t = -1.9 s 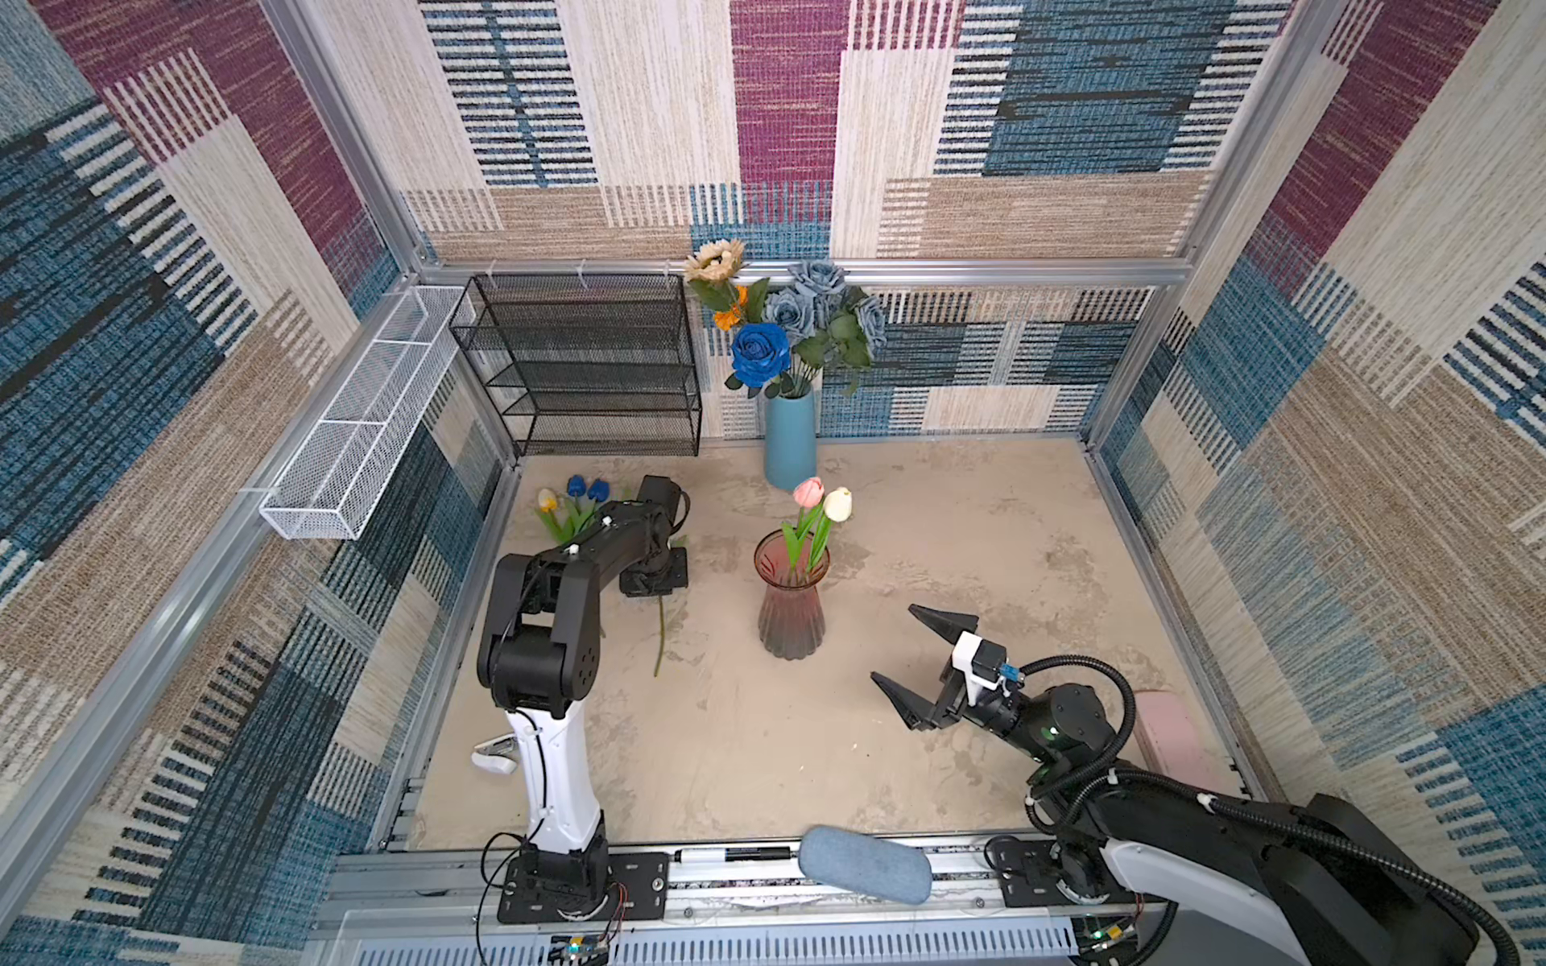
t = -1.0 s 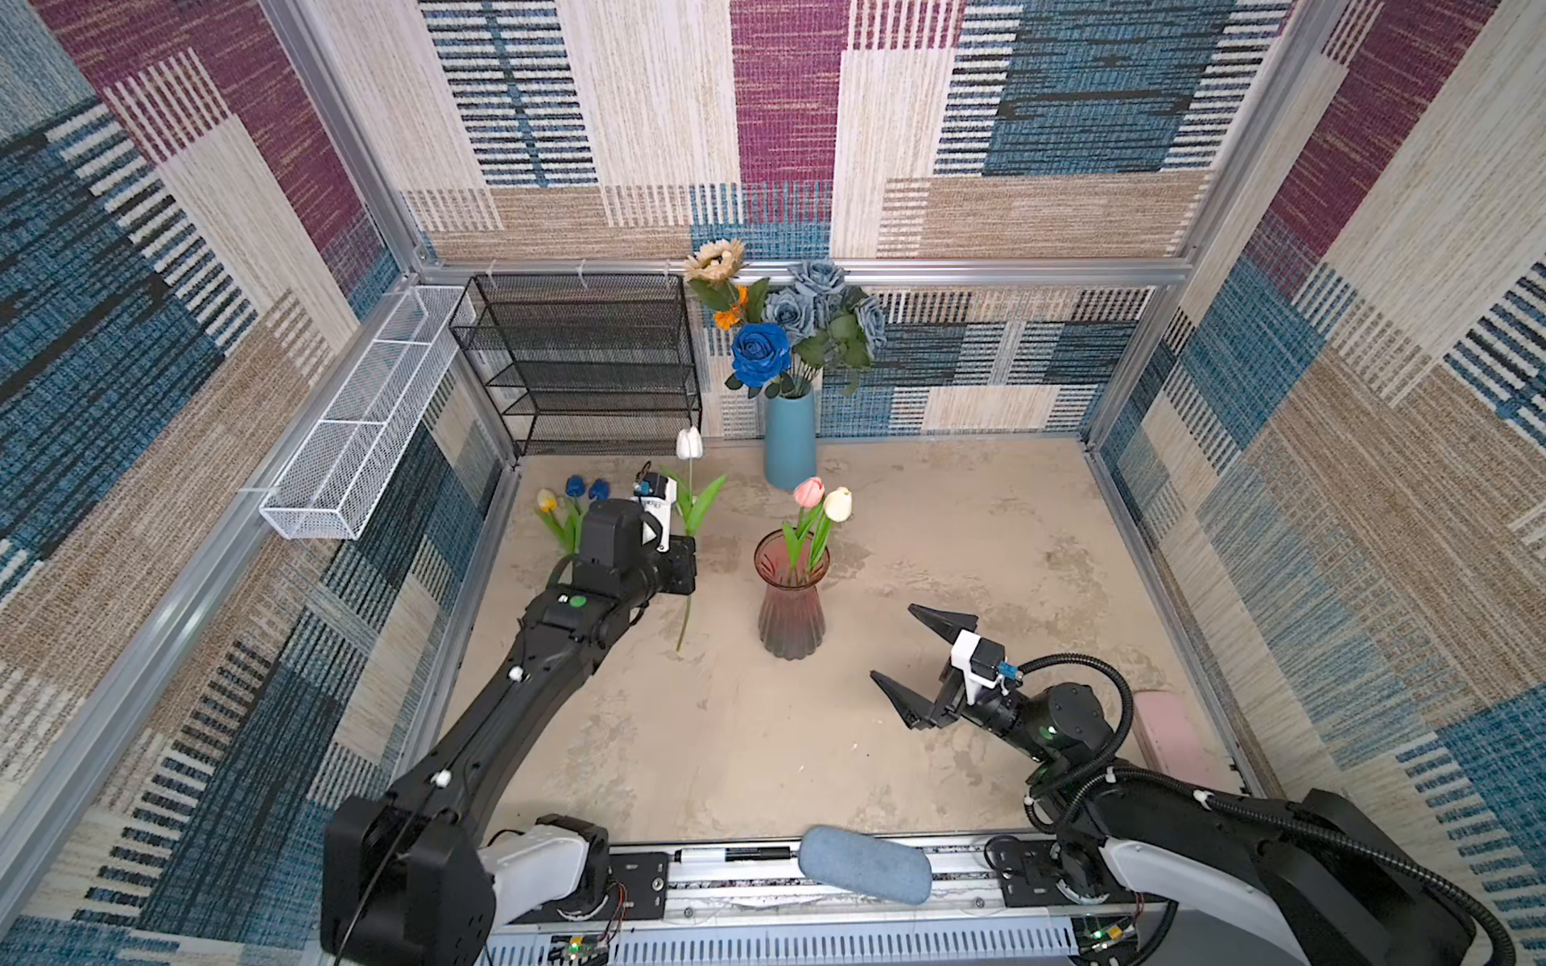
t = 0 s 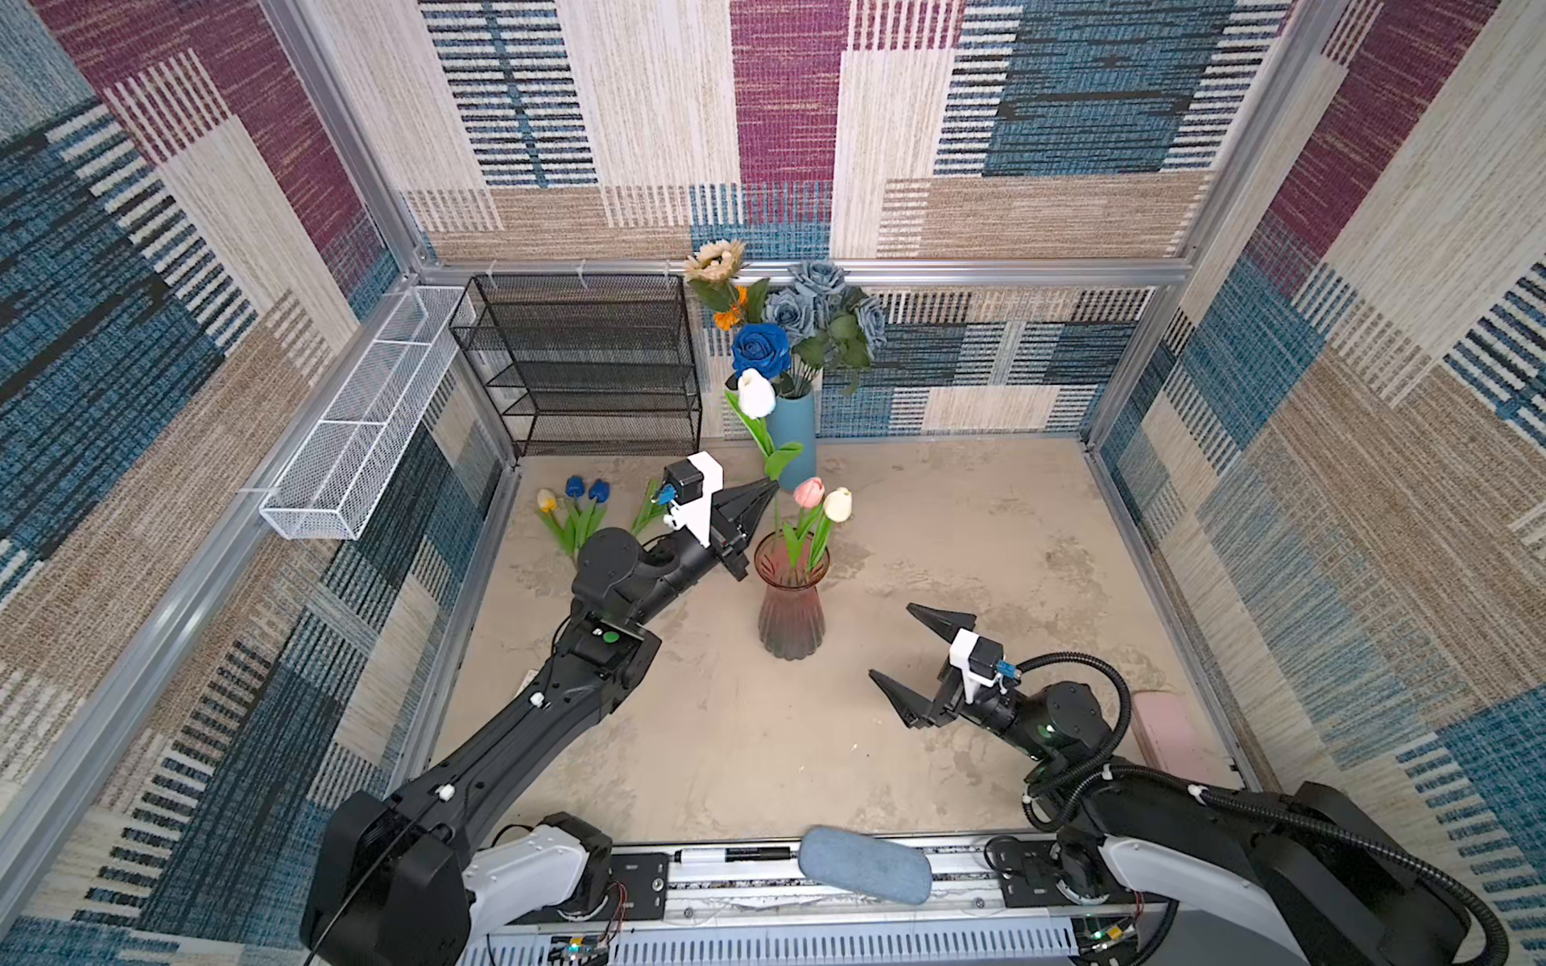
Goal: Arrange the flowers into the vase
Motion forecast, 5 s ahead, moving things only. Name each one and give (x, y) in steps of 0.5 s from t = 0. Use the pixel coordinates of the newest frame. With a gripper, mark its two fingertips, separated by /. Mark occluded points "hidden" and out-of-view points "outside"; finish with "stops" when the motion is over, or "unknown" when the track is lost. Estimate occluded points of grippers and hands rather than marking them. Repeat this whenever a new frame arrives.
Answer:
white tulip: (768, 466) (786, 499) (783, 568) stops
cream tulip: (640, 541) (640, 541) (640, 541) (640, 541) (640, 541) (640, 541) (642, 541) (650, 540) (671, 527) (677, 487) (734, 470)
robot's left gripper: (773, 481)/(774, 482) (788, 500)/(790, 501) (770, 505)/(798, 527) (700, 493)/(737, 514) (627, 507)/(660, 509) (613, 555)/(637, 555) (608, 562)/(632, 562) (628, 573)/(630, 573) (650, 575)/(651, 575) (656, 535)/(657, 535) (721, 505)/(723, 506)

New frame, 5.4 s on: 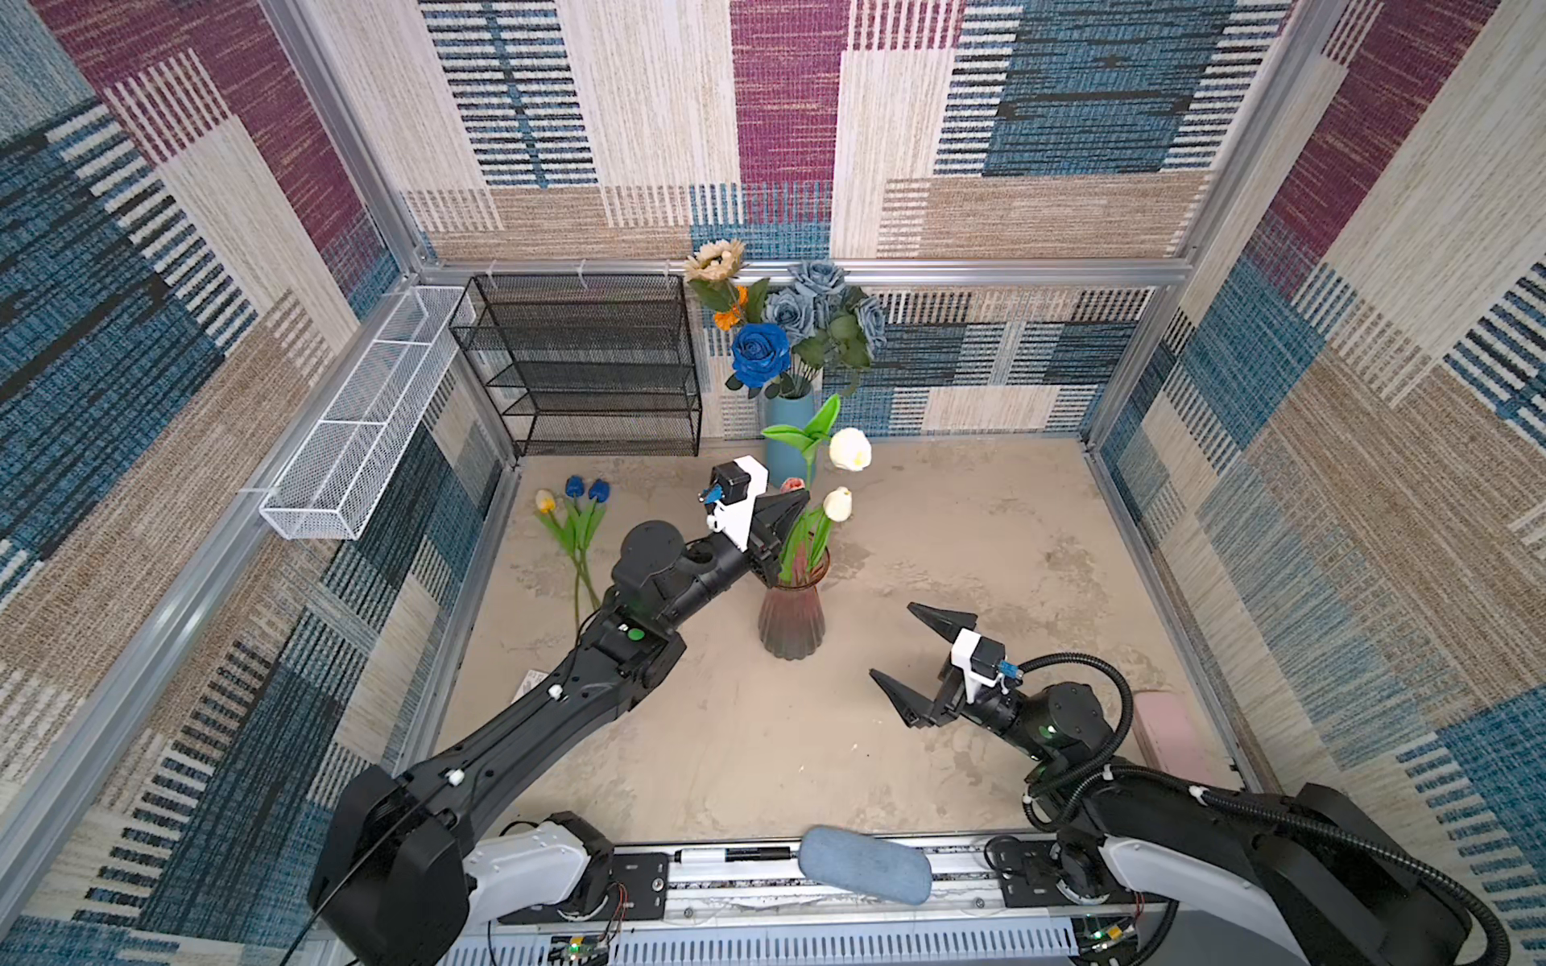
cream tulip: (814, 476) (826, 481) (831, 505) (840, 534) (834, 565) stops
robot's left gripper: (803, 491)/(805, 493) (810, 502)/(811, 503) (808, 531)/(809, 532) (801, 546)/(812, 554) (805, 550)/(807, 551) (769, 534)/(782, 542) (579, 511)/(614, 506) (589, 567)/(600, 563) (588, 592)/(600, 588) stops

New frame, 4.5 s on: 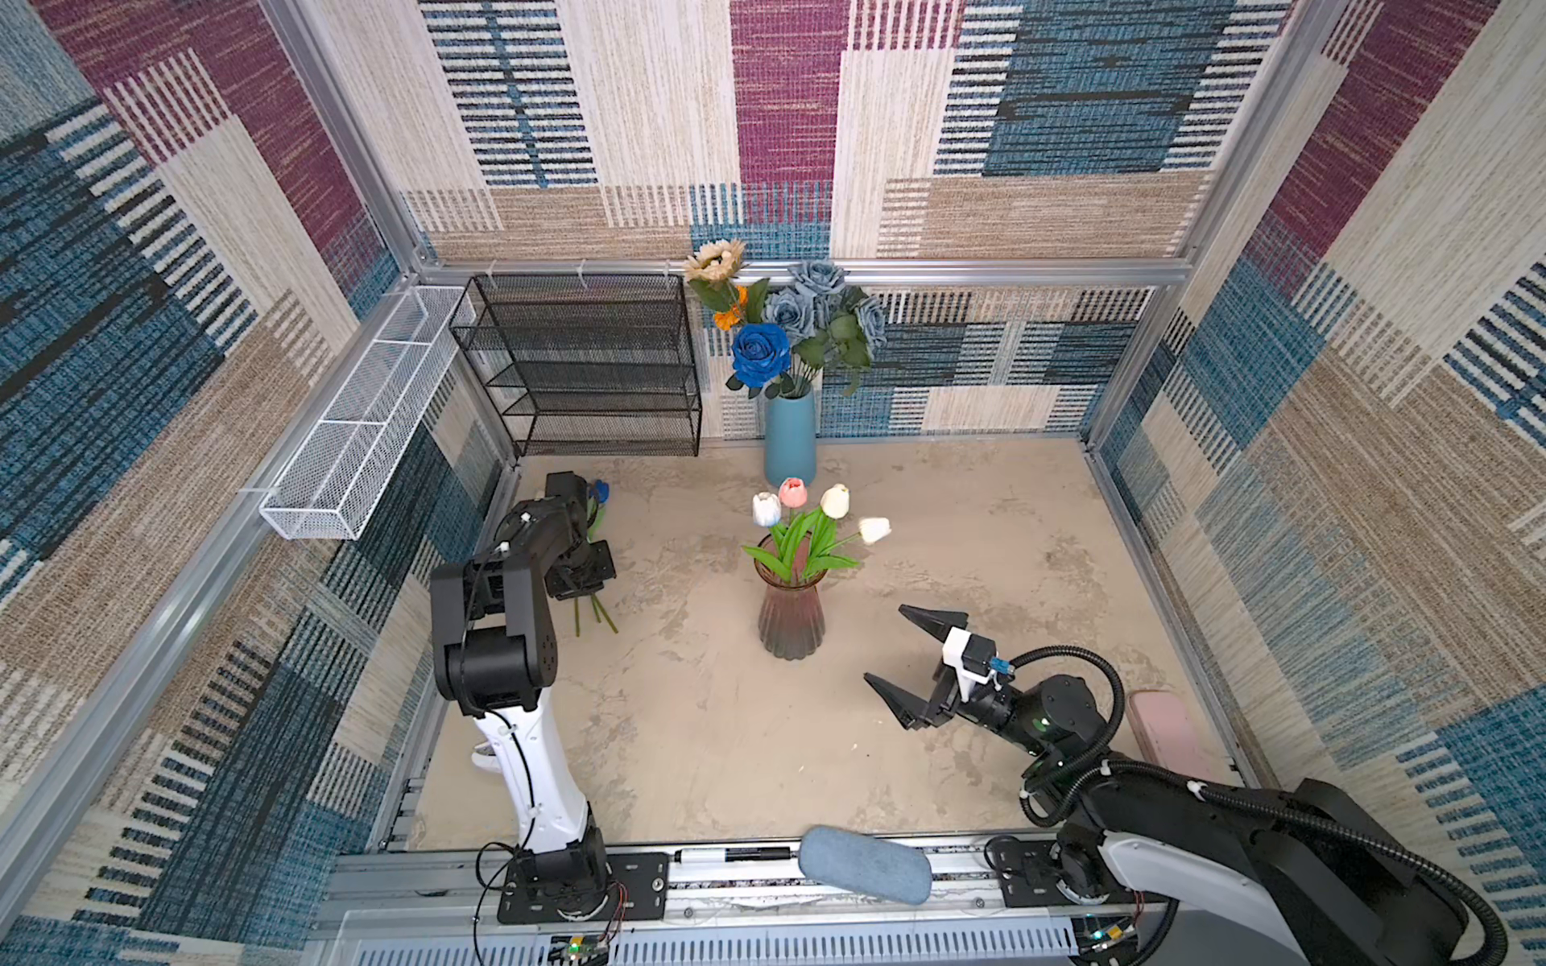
blue tulip: (582, 541) (582, 539) (605, 514) (665, 468) (725, 434) (806, 433) (815, 460) (821, 488) (812, 570) stops
robot's left gripper: (589, 592)/(595, 590) (590, 586)/(592, 585) (597, 566)/(600, 565) (676, 576)/(678, 576) (726, 528)/(728, 530) (801, 523)/(802, 525) (804, 533)/(806, 534) (801, 543)/(810, 550) (796, 543)/(809, 554) (745, 516)/(779, 538) (610, 511)/(660, 511)

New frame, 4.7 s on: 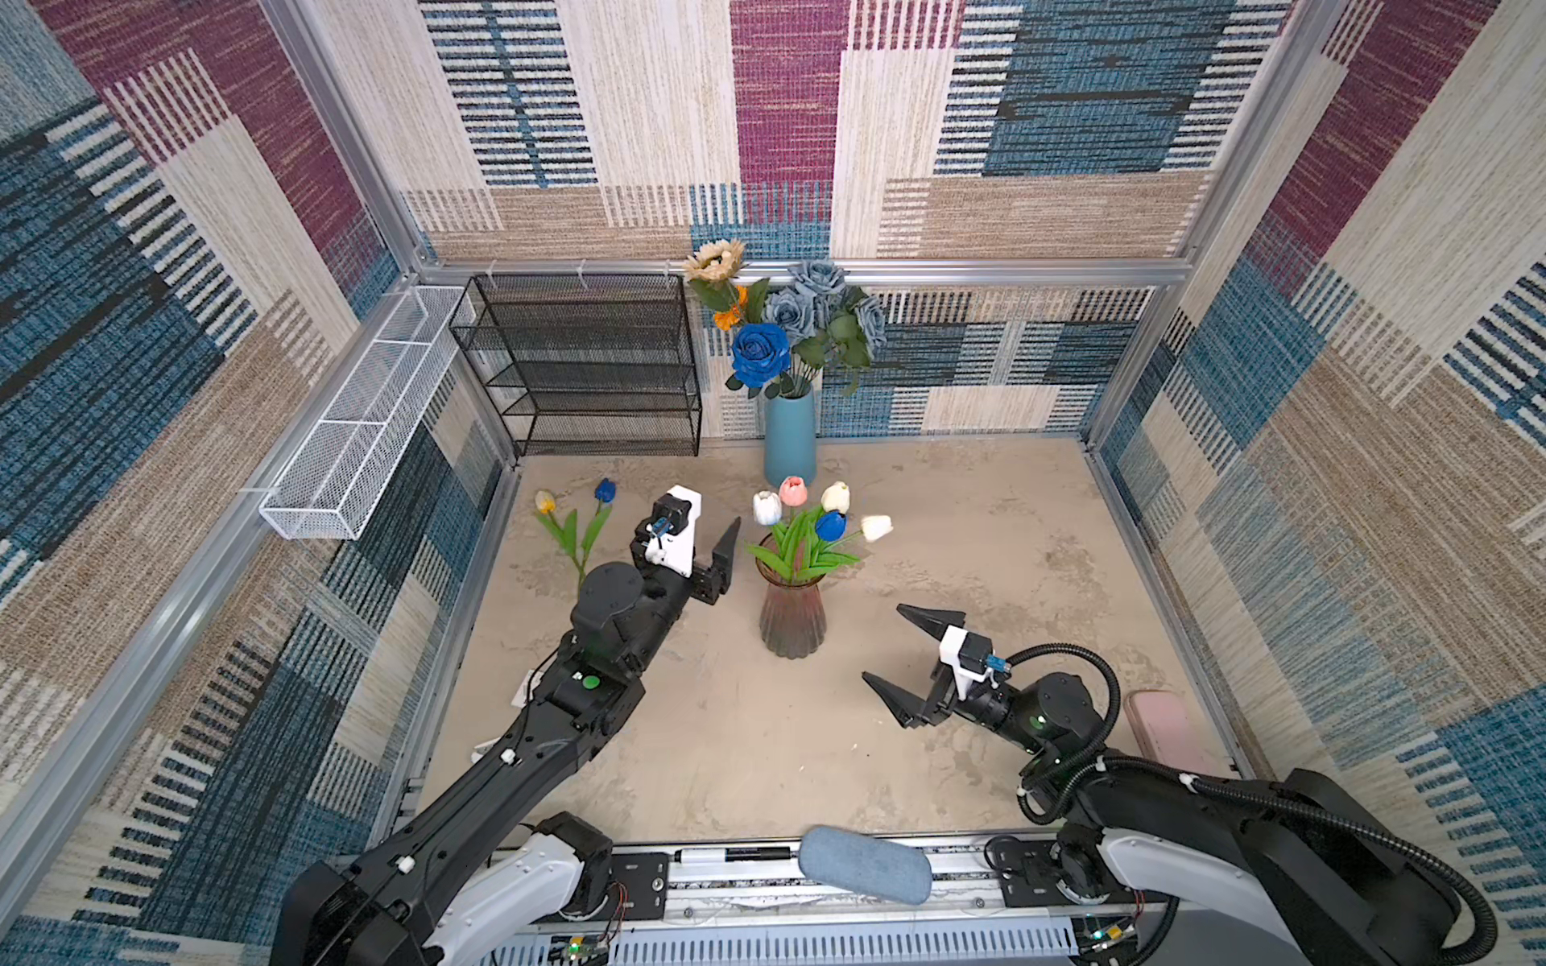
yellow tulip: (570, 551) (570, 551) (570, 551) (570, 551) (570, 551) (567, 553) (559, 566) (619, 518) (739, 455) (808, 444) (822, 451)
robot's left gripper: (690, 502)/(737, 520) (565, 543)/(611, 531) (556, 581)/(587, 568) (558, 562)/(582, 553) (564, 565)/(581, 558) (571, 562)/(575, 561) (560, 564)/(563, 563) (613, 552)/(616, 551) (752, 484)/(755, 486) (787, 481)/(791, 483) (814, 470)/(817, 472)

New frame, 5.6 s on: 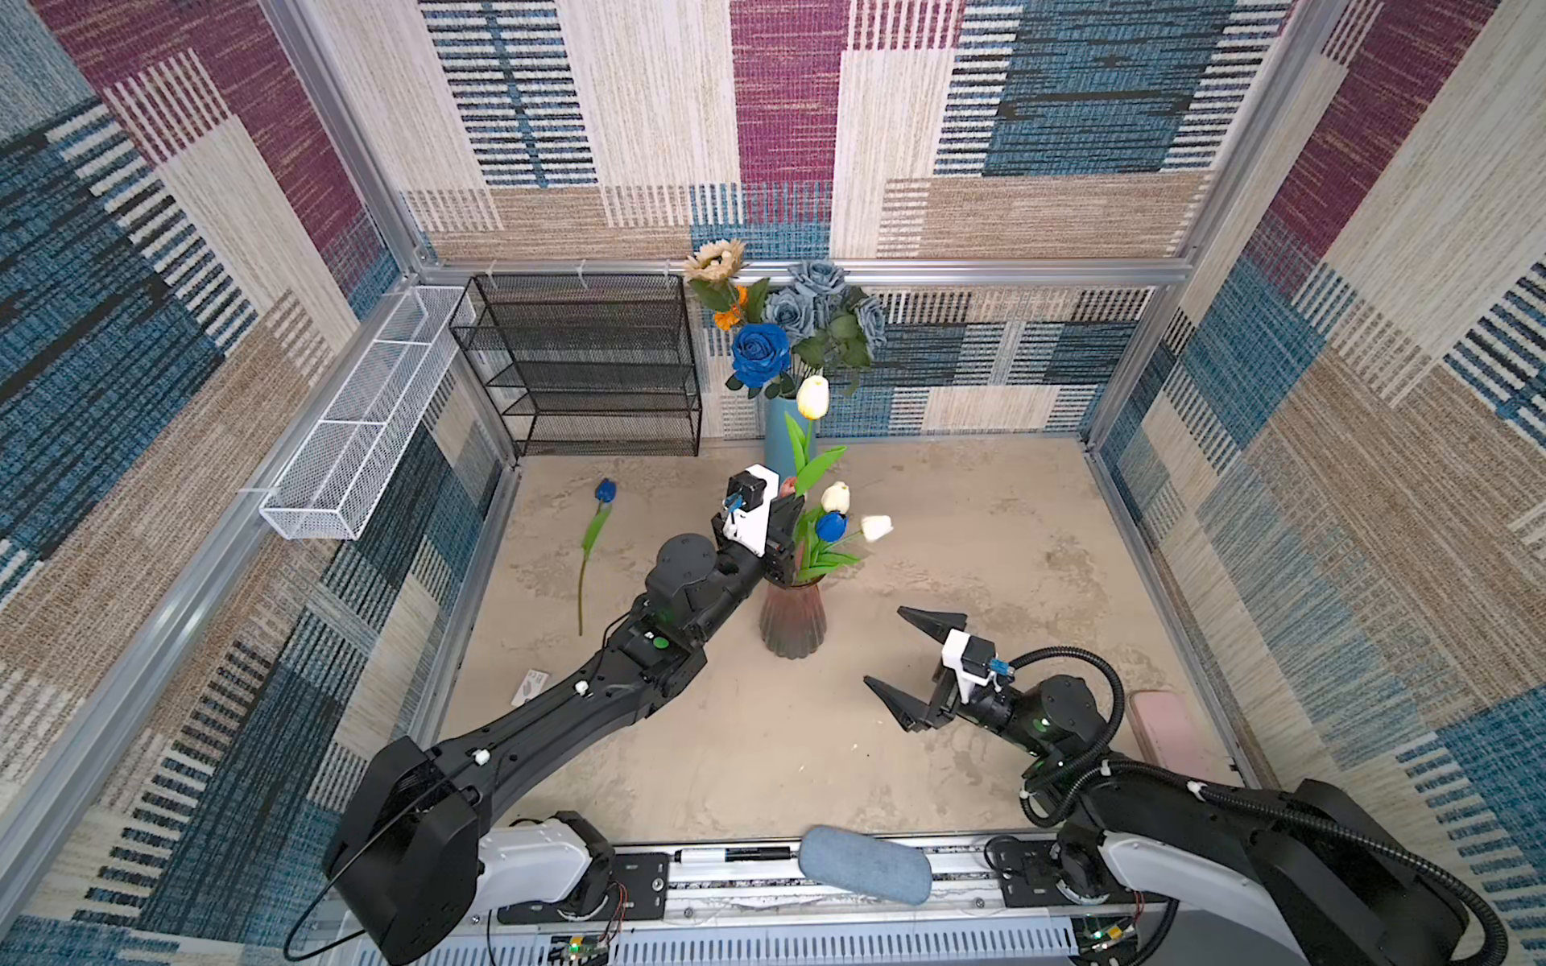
yellow tulip: (807, 471) (795, 517) (802, 555) stops
blue tulip: (592, 546) (592, 546) (592, 546) (592, 546) (592, 546) (592, 546) (585, 553) (645, 551) (683, 471) (722, 420) (753, 427)
robot's left gripper: (798, 497)/(802, 498) (785, 507)/(804, 517) (748, 497)/(771, 510) (600, 495)/(634, 493) (569, 567)/(599, 561) (577, 569)/(594, 568) (585, 574)/(587, 574) (644, 583)/(646, 582) (682, 496)/(684, 496) (731, 459)/(733, 460) (751, 456)/(753, 456)

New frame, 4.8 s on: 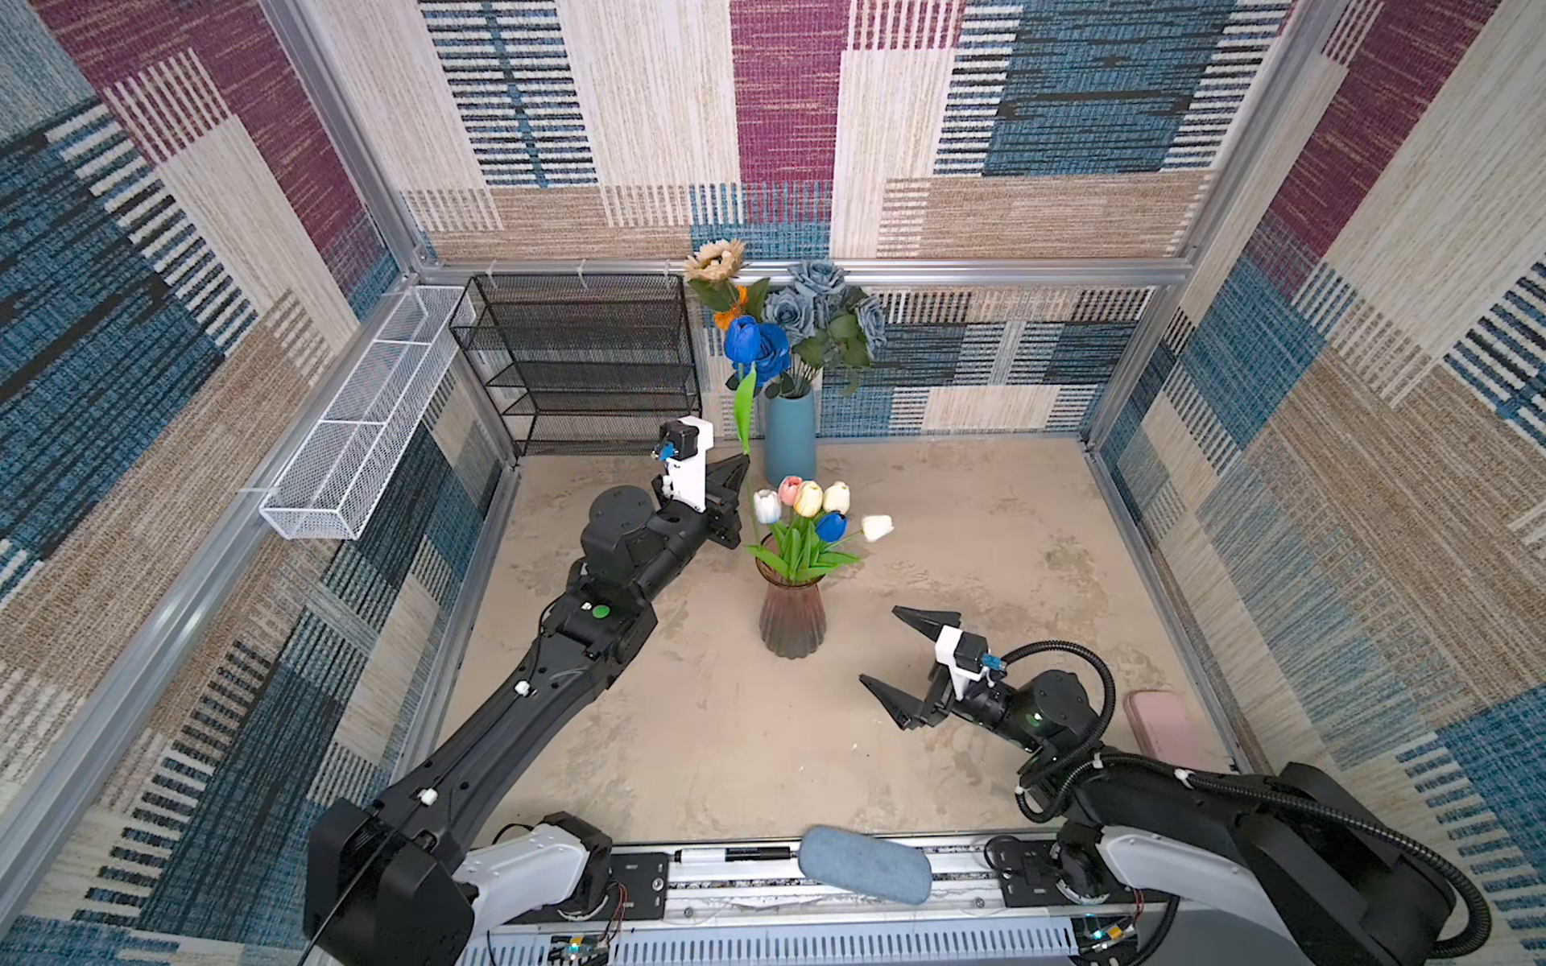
blue tulip: (746, 415) (762, 444) (777, 472) (792, 500) (792, 519) (787, 541) (795, 575) stops
robot's left gripper: (745, 458)/(747, 459) (755, 457)/(757, 458) (766, 495)/(768, 495) (782, 522)/(783, 523) (776, 534)/(778, 535) (762, 528)/(779, 541) (768, 542)/(780, 551) (741, 538)/(764, 555) (706, 573)/(756, 608) (705, 596)/(760, 633) (706, 594)/(761, 631)
robot's right gripper: (862, 676)/(894, 611) (864, 676)/(896, 610) (865, 676)/(897, 610) (863, 677)/(895, 612) (860, 676)/(892, 612) (858, 676)/(889, 611) (858, 675)/(890, 610) (858, 675)/(890, 610) (832, 636)/(868, 584) (798, 615)/(832, 564) (769, 596)/(803, 544)

